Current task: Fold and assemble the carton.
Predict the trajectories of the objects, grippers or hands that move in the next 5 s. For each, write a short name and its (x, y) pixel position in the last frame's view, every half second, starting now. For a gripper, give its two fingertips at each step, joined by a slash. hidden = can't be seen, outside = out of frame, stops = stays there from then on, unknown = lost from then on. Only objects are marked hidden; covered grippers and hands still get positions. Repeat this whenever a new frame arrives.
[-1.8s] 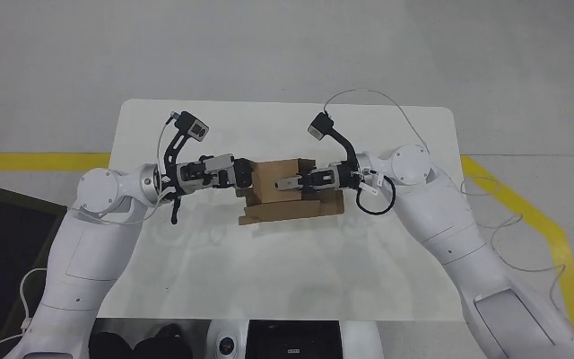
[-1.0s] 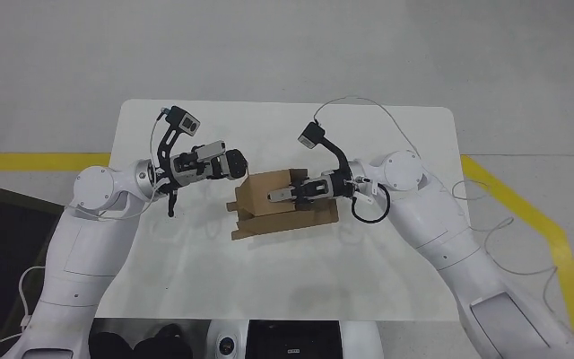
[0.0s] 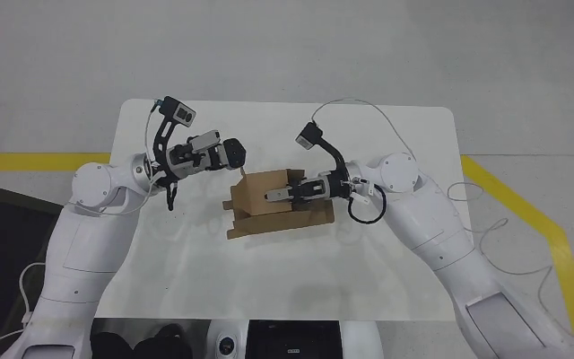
brown cardboard carton: (276, 202) (282, 180) (290, 166) (290, 162) (289, 155) (286, 150) (282, 149) (283, 152) (290, 158) (302, 163) (306, 167)
robot's left gripper: (245, 152)/(217, 135) (250, 164)/(225, 149) (262, 179)/(242, 166) (270, 183)/(251, 171) (269, 193)/(248, 182) (277, 190)/(260, 178) (272, 182)/(253, 169) (268, 181)/(248, 167) (260, 173)/(239, 166) (219, 152)/(211, 152) (232, 160)/(235, 157)
robot's right gripper: (264, 197)/(264, 197) (272, 174)/(272, 174) (281, 155)/(281, 155) (278, 151)/(278, 151) (280, 144)/(280, 144) (274, 145)/(274, 146) (271, 152)/(271, 152) (269, 155)/(269, 155) (281, 154)/(281, 154) (293, 167)/(293, 167) (300, 169)/(300, 169)

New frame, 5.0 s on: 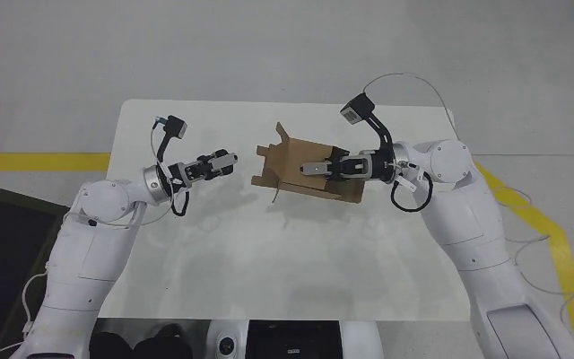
brown cardboard carton: (306, 167) (303, 163) (301, 166) (297, 170) (293, 173) (298, 166) (306, 149) (304, 146) (298, 154) (293, 163) (290, 169)
robot's left gripper: (232, 160)/(235, 157) (250, 167)/(259, 168) (255, 170)/(262, 170) (259, 171)/(265, 172) (259, 168)/(264, 170) (258, 168)/(263, 169) (253, 174)/(257, 177) (260, 173)/(266, 178) (253, 167)/(257, 169) (258, 170)/(261, 172) (259, 171)/(262, 175)
robot's right gripper: (300, 169)/(300, 169) (297, 167)/(297, 167) (290, 169)/(290, 169) (284, 175)/(284, 175) (282, 180)/(282, 180) (284, 174)/(284, 174) (300, 142)/(300, 143) (289, 145)/(289, 145) (283, 163)/(283, 163) (277, 170)/(277, 170) (276, 172)/(276, 172)

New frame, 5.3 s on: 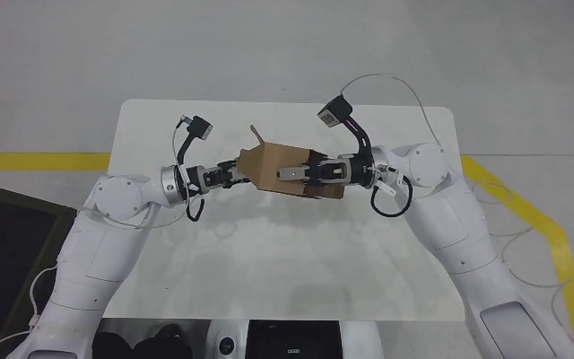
brown cardboard carton: (290, 171) (296, 189) (283, 214) (284, 198) (287, 192) (284, 194) (290, 186) (293, 182) (295, 179) stops
robot's left gripper: (254, 167)/(257, 170) (231, 153)/(233, 149) (239, 160)/(242, 158) (245, 170)/(248, 169) (252, 184)/(256, 186) (258, 182)/(263, 186) (254, 178)/(258, 181) (239, 168)/(238, 172) (242, 168)/(247, 172) (236, 166)/(244, 169) (234, 167)/(244, 170)
robot's right gripper: (277, 175)/(276, 175) (283, 195)/(283, 195) (271, 222)/(271, 222) (272, 206)/(272, 206) (275, 198)/(275, 198) (272, 201)/(272, 201) (277, 192)/(277, 192) (287, 177)/(287, 177) (279, 184)/(279, 184) (284, 179)/(284, 179) (278, 185)/(278, 185)

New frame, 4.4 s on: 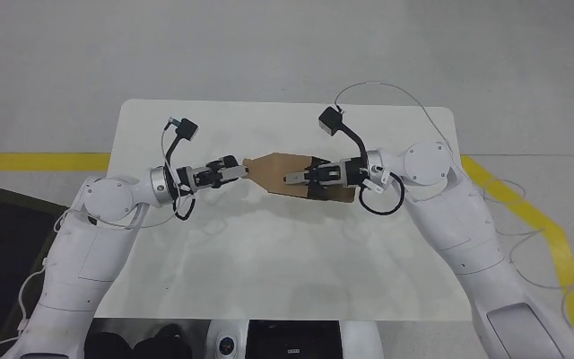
brown cardboard carton: (298, 176) (296, 177) (294, 177) (291, 178) (288, 182) (292, 183) stops
robot's left gripper: (238, 167)/(246, 170) (234, 167)/(243, 169) (239, 171)/(251, 176) (238, 167)/(248, 171) (239, 165)/(246, 167) (245, 170)/(252, 172) (250, 172)/(256, 175) (252, 175)/(257, 177) (251, 173)/(256, 175) (255, 177)/(261, 179) (258, 178)/(264, 181)
robot's right gripper: (283, 180)/(284, 180) (279, 184)/(279, 184) (277, 180)/(277, 180) (274, 182)/(274, 182) (271, 188)/(271, 188) (269, 188)/(269, 188) (266, 189)/(266, 189) (268, 189)/(268, 189) (271, 184)/(271, 184) (267, 188)/(267, 188) (266, 191)/(266, 191)

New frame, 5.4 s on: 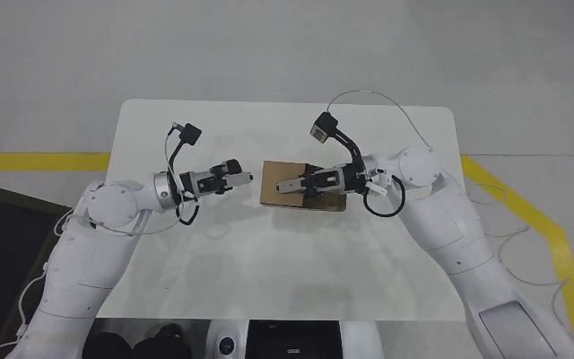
brown cardboard carton: (300, 187) (306, 189) (308, 193) (311, 196) (313, 198) (313, 198) (313, 198) (313, 198) (311, 201) (309, 204) (308, 205)
robot's left gripper: (241, 170)/(251, 177) (226, 160)/(241, 193) (216, 156)/(242, 200) (224, 164)/(249, 215) (244, 176)/(261, 233) (266, 178)/(277, 234) (278, 172)/(291, 226) (281, 171)/(293, 224) (284, 175)/(295, 228) stops
robot's right gripper: (276, 188)/(276, 188) (283, 190)/(283, 190) (281, 188)/(288, 194) (289, 186)/(304, 197) (303, 188)/(319, 199) (319, 188)/(331, 195) (331, 205)/(334, 209) (328, 211)/(330, 218) (325, 210)/(321, 216) (318, 198)/(312, 207) (320, 193)/(312, 205)

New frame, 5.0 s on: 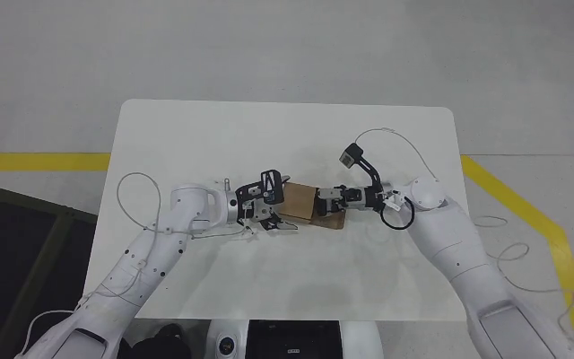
robot's right gripper: (320, 193)/(312, 205) (340, 185)/(331, 195) (324, 186)/(321, 193) (318, 203)/(316, 209) (317, 203)/(312, 213) (313, 193)/(308, 207) (316, 183)/(313, 198) (341, 198)/(329, 204) (337, 201)/(326, 210) (327, 204)/(315, 217) (323, 199)/(308, 214)

